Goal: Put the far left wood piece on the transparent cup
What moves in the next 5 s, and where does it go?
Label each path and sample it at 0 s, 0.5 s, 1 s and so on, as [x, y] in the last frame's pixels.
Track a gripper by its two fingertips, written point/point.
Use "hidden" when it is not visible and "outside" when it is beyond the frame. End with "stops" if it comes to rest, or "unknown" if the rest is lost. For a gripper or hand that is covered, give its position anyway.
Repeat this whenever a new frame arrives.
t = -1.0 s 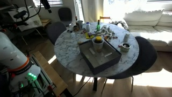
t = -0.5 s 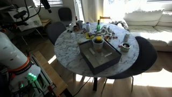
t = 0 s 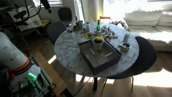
gripper: [51, 13]/[47, 10] [57, 19]/[54, 16] [70, 30]/[64, 28] [78, 33]/[71, 32] [78, 32]/[71, 32] [79, 35]/[72, 35] [82, 39]/[75, 38] [84, 41]/[77, 40] [84, 42]/[78, 41] stops

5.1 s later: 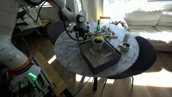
small wooden block: [81, 42] [81, 36] [77, 30] [75, 29] [74, 30] [72, 31] stops
gripper: [84, 43]/[78, 41] [84, 36]/[79, 36] [79, 29]/[74, 29] [77, 29]/[72, 29] [76, 29]/[71, 30] [74, 31]/[69, 31] [75, 32]/[69, 32] [75, 32]/[70, 32] [75, 32]/[69, 32] [75, 31]/[69, 31] [75, 29]/[69, 29]

